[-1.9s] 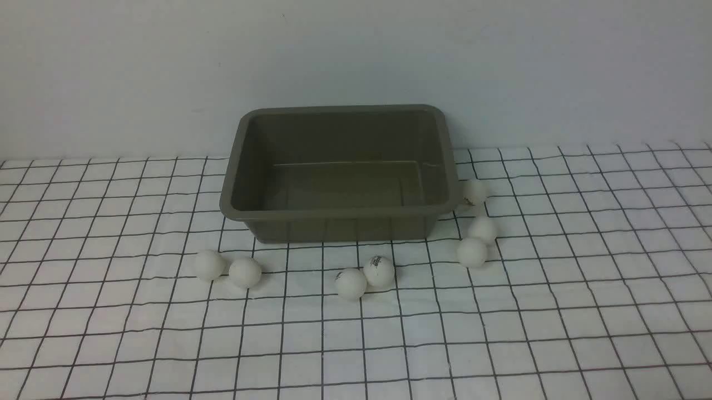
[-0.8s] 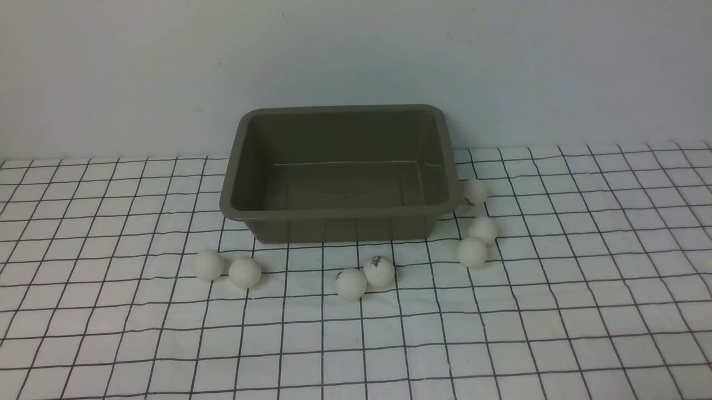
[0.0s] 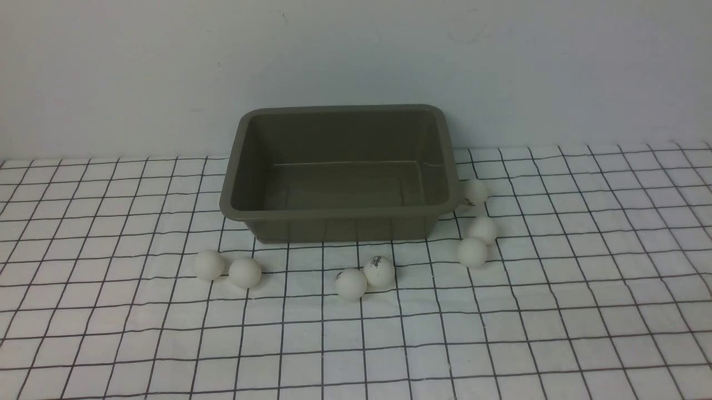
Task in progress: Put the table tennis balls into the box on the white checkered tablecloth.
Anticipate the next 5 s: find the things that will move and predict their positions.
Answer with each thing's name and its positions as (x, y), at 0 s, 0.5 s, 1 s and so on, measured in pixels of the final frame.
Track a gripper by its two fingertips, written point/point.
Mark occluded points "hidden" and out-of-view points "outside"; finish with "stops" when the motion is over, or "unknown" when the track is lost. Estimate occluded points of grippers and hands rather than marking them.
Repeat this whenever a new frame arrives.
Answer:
robot's left gripper: outside outside outside outside outside/(37, 364) outside (36, 381)/(68, 368) (61, 372)/(92, 374) (64, 289)/(92, 298) (82, 290)/(137, 317) (82, 290)/(137, 317)
robot's right gripper: outside outside outside outside outside (689, 321)/outside (655, 235)/(684, 217) (568, 141)/(589, 131) (545, 119)/(570, 107) (502, 137)/(524, 126) (476, 173)/(495, 165)

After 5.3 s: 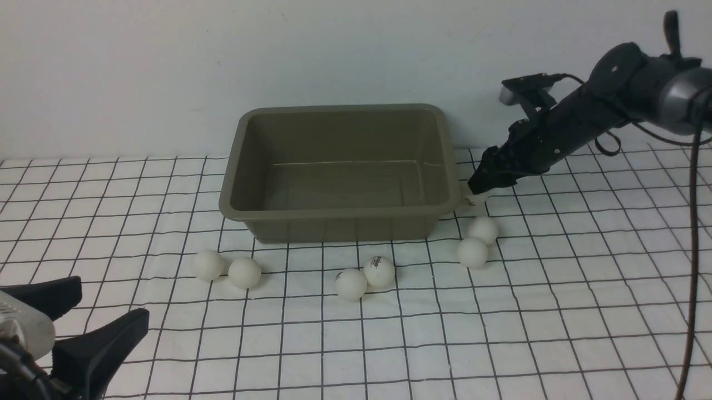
white table tennis ball: (475, 192) hidden hidden hidden (405, 148) (411, 206) hidden hidden hidden hidden hidden
white table tennis ball: (482, 230) (482, 230) (482, 230) (482, 230) (482, 230) (482, 230) (482, 230) (482, 230) (482, 230) (483, 231) (472, 166)
white table tennis ball: (473, 252) (473, 252) (473, 252) (473, 252) (473, 252) (473, 252) (473, 252) (473, 252) (473, 252) (464, 266) (459, 273)
robot's left gripper: (82, 290)/(137, 317) (82, 290)/(137, 317) (82, 290)/(137, 317) (82, 290)/(136, 317) (82, 290)/(136, 318) (82, 290)/(136, 318) (82, 290)/(136, 318) (82, 289)/(136, 319) (91, 300)/(144, 332) stops
robot's right gripper: (454, 201)/(471, 191) (449, 193)/(467, 182) (450, 184)/(467, 175) (486, 158)/(504, 148) (397, 148)/(409, 136) (478, 93)/(502, 76) (572, 141)/(590, 125) (491, 200)/(507, 178) (477, 222)/(494, 204) (470, 236)/(487, 219) (483, 202)/(496, 190)

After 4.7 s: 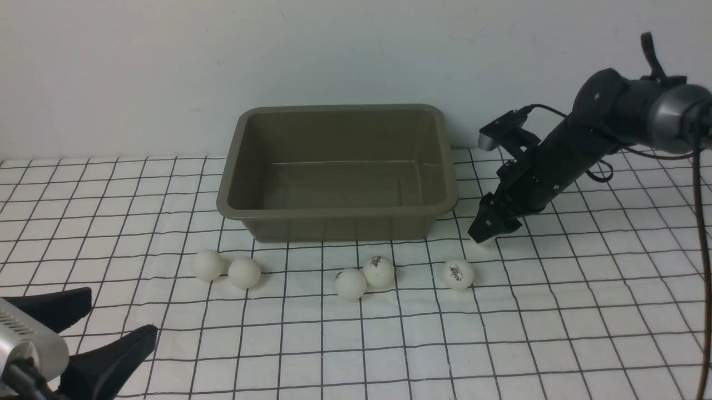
white table tennis ball: hidden hidden hidden hidden hidden (365, 216) (357, 216) (349, 215) stops
white table tennis ball: (484, 231) (464, 123) (418, 157) (304, 180) (275, 176) (273, 176) (274, 190) (272, 203) (267, 212) stops
white table tennis ball: (458, 274) (460, 272) (464, 269) (465, 269) (465, 269) (465, 269) (465, 269) hidden hidden hidden (447, 162)
robot's right gripper: (470, 236)/(483, 223) (462, 120)/(476, 108) (399, 141)/(413, 124) (479, 164)/(499, 146) (502, 188)/(529, 168) (475, 270)/(501, 245) (449, 276)/(473, 251) (457, 269)/(467, 260) (450, 289)/(475, 265) (455, 280)/(472, 265) (515, 186)/(536, 170)

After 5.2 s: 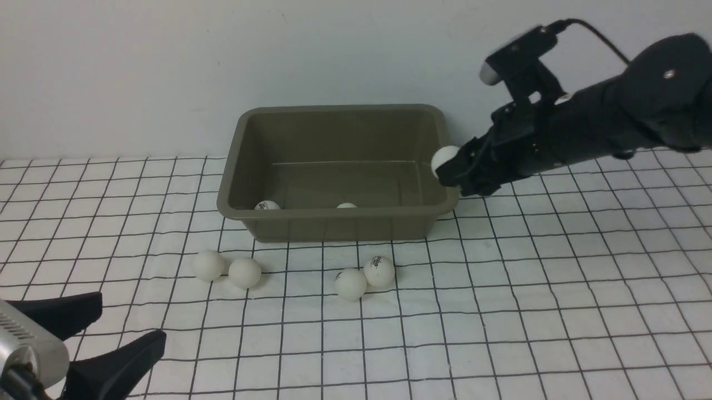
white table tennis ball: (379, 271) (379, 271) (379, 271) (379, 271) (379, 271) (379, 271) (379, 271) (375, 269) (364, 262) (349, 252) (346, 251)
robot's left gripper: (103, 307)/(154, 339) (110, 314)/(160, 349) (111, 314)/(161, 350) (112, 315)/(161, 351) (115, 319)/(163, 356) (115, 320)/(164, 357) (118, 324)/(166, 361) (118, 324)/(166, 362) (118, 324)/(166, 362) (118, 324)/(166, 361) (134, 325)/(180, 361)
robot's right gripper: (447, 173)/(466, 158) (396, 160)/(413, 146) (429, 114)/(453, 86) (410, 227)/(436, 200) (364, 269)/(398, 256) (362, 264)/(397, 255) (357, 257)/(388, 252) (362, 264)/(388, 260) (377, 264)/(379, 263) (370, 272)/(393, 267) (429, 166)/(467, 145)

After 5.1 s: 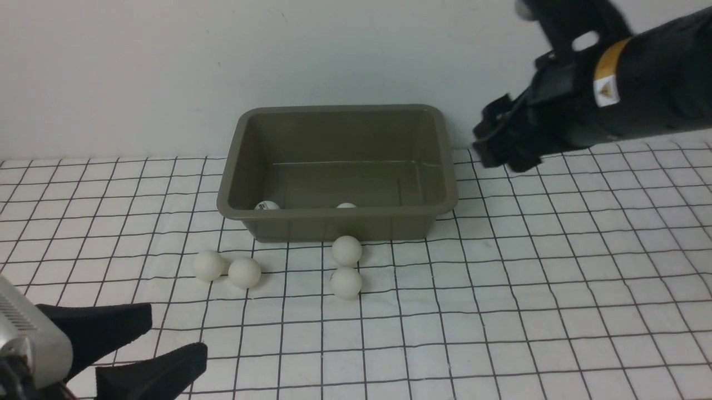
robot's left gripper: (148, 319)/(191, 353) (201, 291)/(235, 316) (226, 255)/(248, 261) (216, 291)/(240, 307) (314, 273)/(349, 295) (328, 269)/(364, 281) (333, 279)/(365, 289) (340, 283)/(362, 290) (366, 289)/(387, 299) (325, 159)/(347, 167) (334, 159)/(364, 177)
robot's right gripper: (476, 139)/(517, 115) (595, 139)/(646, 101) (599, 149)/(650, 110) (609, 126)/(662, 85) (608, 126)/(661, 84) (608, 126)/(661, 84) (608, 125)/(661, 84) (605, 121)/(658, 80) (601, 111)/(655, 69) (600, 116)/(653, 75) (599, 126)/(651, 86)

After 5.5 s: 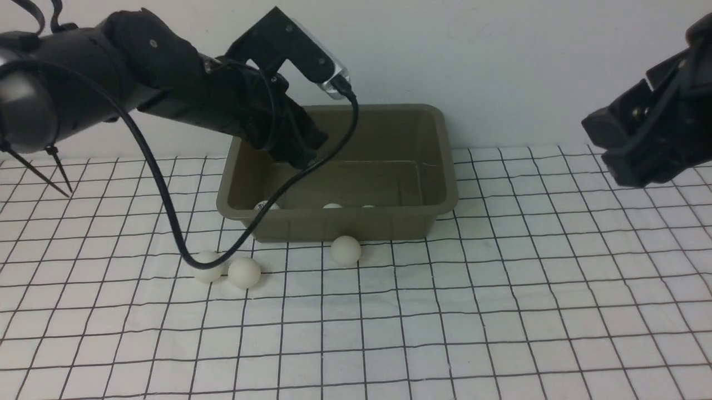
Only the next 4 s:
white table tennis ball: (333, 214) hidden hidden hidden hidden hidden (316, 216) stops
robot's left gripper: (309, 115)/(330, 136) (255, 174)/(280, 187) (264, 225)/(279, 233) (290, 248)/(305, 253) (324, 270)/(342, 278) (318, 267)/(352, 283) (312, 243)/(355, 251) (335, 253)/(378, 261) (331, 250)/(373, 257)
robot's right gripper: (599, 126)/(651, 86) (593, 118)/(646, 79) (594, 117)/(646, 78) (592, 117)/(645, 77) (590, 114)/(643, 74) (590, 114)/(642, 74) (592, 112)/(645, 72) stops

